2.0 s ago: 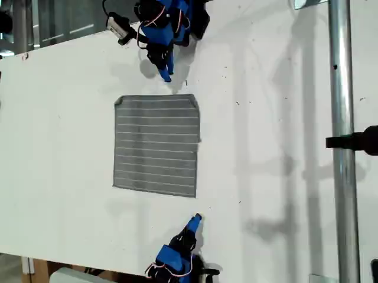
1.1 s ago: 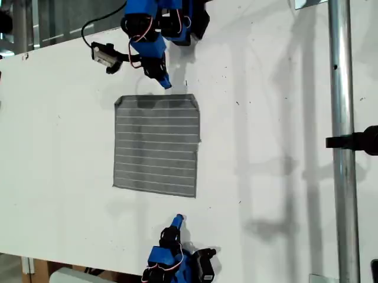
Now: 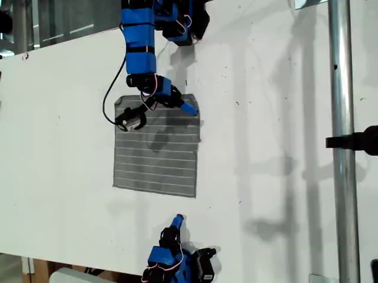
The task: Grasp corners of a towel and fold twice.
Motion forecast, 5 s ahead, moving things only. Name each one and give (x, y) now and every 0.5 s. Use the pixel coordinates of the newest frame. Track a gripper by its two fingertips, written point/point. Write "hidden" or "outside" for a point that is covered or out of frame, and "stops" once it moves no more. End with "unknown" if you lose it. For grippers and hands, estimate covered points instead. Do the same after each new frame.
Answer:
gray striped towel: (156, 144) (156, 144) (156, 144) (155, 144) (155, 143) (155, 143) (155, 143) (155, 143) (153, 143) (168, 145) (170, 147)
robot's left gripper: (181, 214)/(181, 214) (181, 214)/(181, 214) (181, 214)/(181, 214) (182, 213)/(182, 213) (169, 208)/(169, 208) (170, 191)/(159, 198) (181, 185)/(170, 193) (186, 185)/(177, 193) (184, 181)/(184, 181) (195, 197)/(194, 197) (167, 192)/(167, 193)
robot's right gripper: (175, 94)/(190, 109) (178, 96)/(191, 110) (177, 96)/(185, 105) (177, 98)/(178, 98) (178, 98)/(178, 98) (178, 99)/(179, 99) (179, 99)/(179, 99) (179, 99)/(180, 99) (180, 99)/(180, 99) (195, 95)/(195, 95) (172, 93)/(172, 94)

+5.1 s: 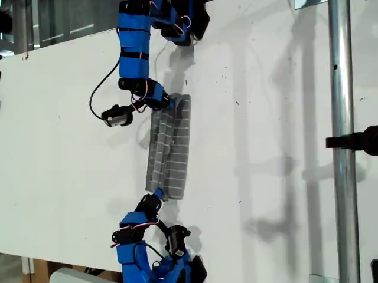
gray striped towel: (168, 147) (154, 143) (161, 145) (161, 144) (161, 144) (162, 142) (162, 142) (163, 139) (165, 128) (169, 118) (170, 117)
robot's left gripper: (162, 191)/(161, 191) (141, 185)/(141, 185) (158, 188)/(158, 188) (163, 192)/(160, 204) (159, 212)/(151, 251) (195, 220)/(193, 236) (202, 223)/(202, 223) (200, 222)/(200, 222) stops
robot's right gripper: (167, 93)/(168, 93) (142, 89)/(142, 89) (165, 91)/(165, 92) (163, 86)/(169, 100) (151, 73)/(153, 89) (160, 71)/(159, 84) (165, 68)/(162, 88) (163, 88)/(161, 105) (161, 93)/(161, 94) (157, 75)/(156, 76) (157, 108)/(157, 109)

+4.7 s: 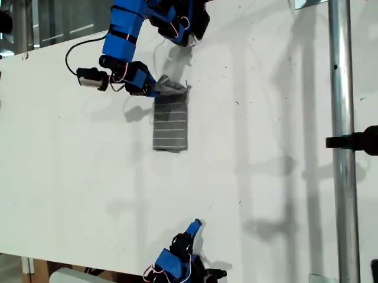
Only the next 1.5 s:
gray striped towel: (171, 115) (170, 118) (169, 122) (169, 124)
robot's right gripper: (155, 89)/(155, 89) (156, 115)/(156, 118) (139, 125)/(138, 131) (163, 79)/(163, 80)

